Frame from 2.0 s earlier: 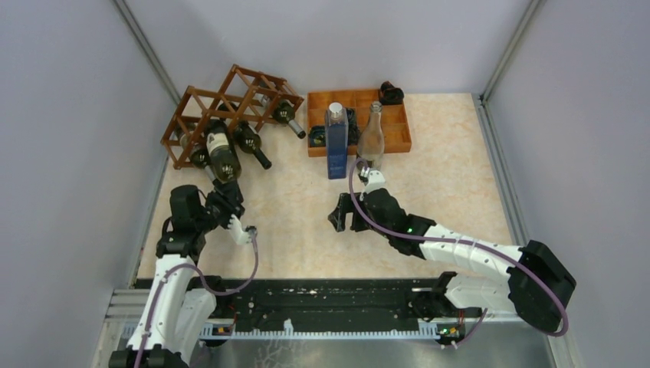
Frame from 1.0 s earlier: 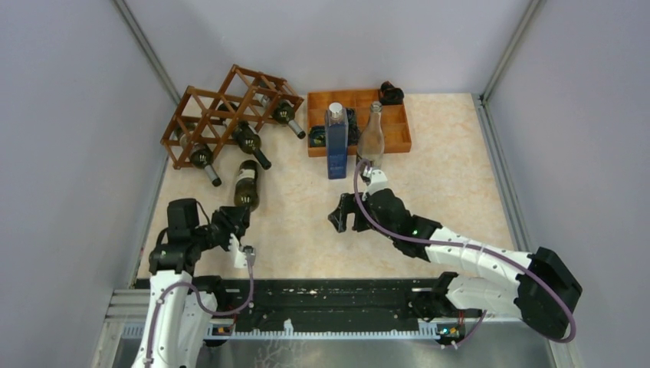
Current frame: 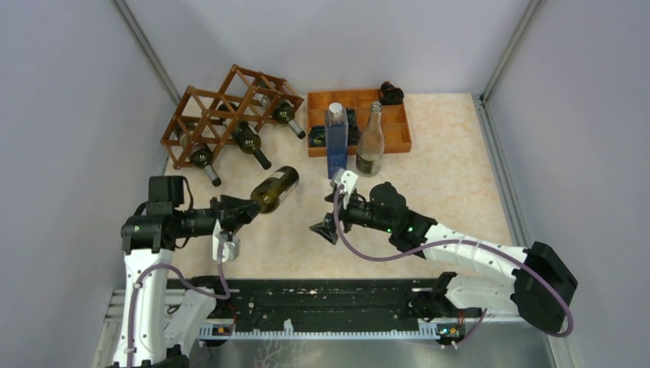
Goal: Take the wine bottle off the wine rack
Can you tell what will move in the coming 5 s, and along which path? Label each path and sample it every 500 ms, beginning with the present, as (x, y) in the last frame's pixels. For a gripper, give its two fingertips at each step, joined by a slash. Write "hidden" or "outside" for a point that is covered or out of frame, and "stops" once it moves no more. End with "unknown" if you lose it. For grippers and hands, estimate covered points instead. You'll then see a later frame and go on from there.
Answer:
dark wine bottle with white label: (271, 192) (269, 208) (268, 219) (269, 219) (272, 215) (298, 206) (349, 191) (400, 177) (401, 155) (395, 143) (393, 141)
robot's left gripper: (255, 203)/(255, 212) (257, 207)/(257, 217) (260, 212)/(260, 222) (262, 211)/(262, 221) (260, 194)/(264, 222) (257, 183)/(264, 215) (250, 166)/(263, 192) (242, 160)/(259, 183) (238, 158)/(257, 179) stops
robot's right gripper: (309, 226)/(323, 199) (293, 228)/(303, 197) (274, 239)/(278, 208) (254, 236)/(261, 206) (253, 223)/(262, 200) (278, 208)/(291, 186) (345, 187)/(367, 175) (389, 160)/(414, 159) (394, 137)/(418, 139) (389, 128)/(412, 130) (385, 127)/(408, 129)

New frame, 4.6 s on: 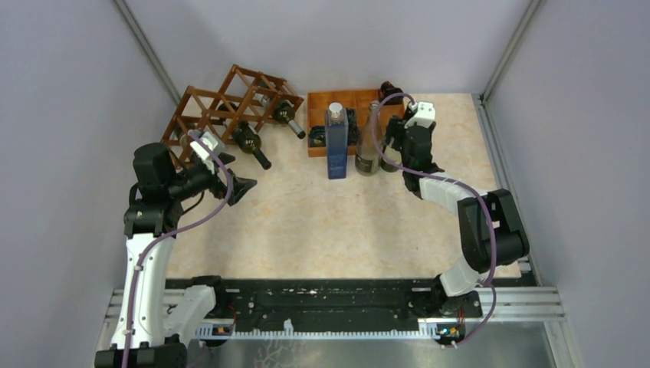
olive wine bottle with tan label: (196, 148) (196, 148) (196, 148) (196, 148) (196, 148) (196, 148) (196, 148) (196, 148) (196, 148) (197, 162) (206, 178)
robot's left gripper: (236, 159)/(256, 180) (235, 158)/(255, 180) (232, 158)/(254, 180) (227, 155)/(250, 177) (219, 168)/(231, 196) (227, 180)/(222, 208) (221, 172)/(214, 195) (217, 168)/(212, 186) (216, 167)/(214, 174) (221, 188)/(218, 196) (233, 202)/(231, 209)
robot's right gripper: (388, 127)/(411, 130) (385, 128)/(408, 129) (382, 117)/(412, 119) (398, 106)/(431, 109) (364, 157)/(395, 155) (361, 185)/(388, 184) stops

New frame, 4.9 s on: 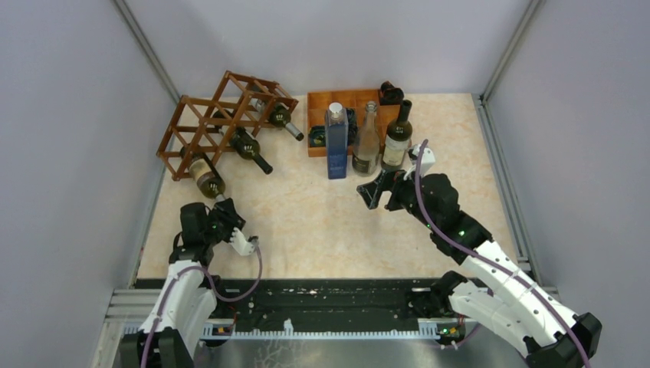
olive wine bottle with tan label: (205, 176) (211, 190) (218, 198) (232, 191) (248, 183) (253, 187) (263, 200) (272, 212) (275, 209) (277, 209) (304, 196)
robot's left gripper: (231, 201)/(229, 208) (244, 213)/(243, 220) (250, 224)/(248, 232) (260, 215)/(259, 223) (265, 199)/(264, 208) (266, 192)/(265, 202) (268, 196)/(269, 207) (274, 186)/(275, 196) (274, 182)/(275, 193) (274, 177)/(275, 188) (274, 161)/(279, 189)
robot's right gripper: (359, 186)/(384, 183) (357, 187)/(383, 184) (357, 188)/(383, 184) (357, 188)/(382, 184) (355, 189)/(381, 185) (351, 188)/(376, 184) (335, 200)/(358, 189) (299, 222)/(317, 201) (277, 232)/(294, 209) (265, 225)/(277, 204) (289, 213)/(306, 196)

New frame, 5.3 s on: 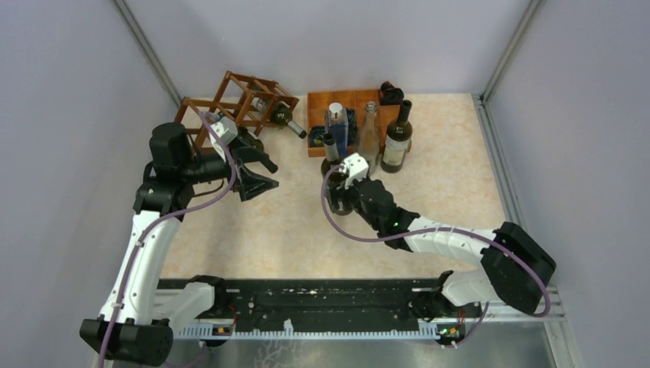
olive wine bottle with tan label: (336, 180) (345, 174) (354, 168) (354, 168) (355, 170) (357, 173) (361, 177) (362, 177) (362, 177) (362, 177) (355, 175)
robot's right gripper: (325, 189)/(345, 177) (346, 173)/(368, 166) (345, 172)/(366, 167) (345, 172)/(366, 167) (344, 172)/(366, 167) (342, 170)/(371, 163) (345, 173)/(374, 168) (348, 174)/(377, 169) (356, 196)/(383, 192) (350, 200)/(374, 195) (345, 193)/(366, 188)

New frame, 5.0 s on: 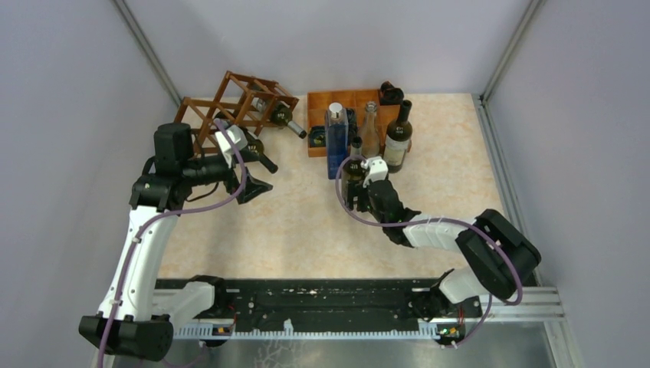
dark green wine bottle with black neck: (243, 140) (243, 140) (243, 140) (243, 140) (243, 140) (243, 140) (243, 143) (247, 151) (253, 162) (254, 172) (253, 186)
robot's left gripper: (260, 159)/(273, 185) (256, 162)/(268, 189) (265, 165)/(265, 194) (267, 158)/(261, 183) (268, 156)/(264, 168) (266, 149)/(259, 165) (267, 151)/(264, 158) (271, 163)/(267, 170) (274, 179)/(269, 185) (271, 193)/(266, 199) (266, 218)/(260, 223)
robot's right gripper: (345, 193)/(366, 188) (345, 189)/(372, 184) (349, 205)/(376, 200) (350, 208)/(377, 203) (350, 209)/(377, 204) (351, 211)/(377, 206) stops

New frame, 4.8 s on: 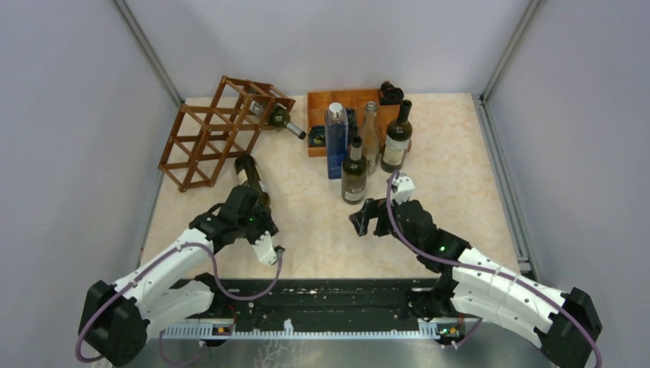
dark green wine bottle with black neck: (253, 186) (254, 187) (261, 195) (273, 206) (286, 212) (295, 217) (300, 219) (305, 221) (312, 196) (305, 181) (308, 172)
robot's left gripper: (268, 210)/(262, 216) (266, 216)/(260, 221) (282, 204)/(277, 210) (282, 215)/(278, 224) (290, 209)/(289, 221) (298, 205)/(297, 216) (300, 203)/(299, 214) (298, 175)/(300, 211) (278, 167)/(290, 200) (261, 173)/(278, 202) (264, 183)/(278, 214)
robot's right gripper: (351, 216)/(376, 210) (351, 216)/(376, 210) (348, 219)/(372, 212) (332, 228)/(355, 214) (311, 236)/(332, 215) (294, 236)/(312, 211) (282, 233)/(298, 208) (291, 231)/(307, 210) (298, 204)/(318, 189) (292, 188)/(313, 176) (299, 179)/(321, 170)

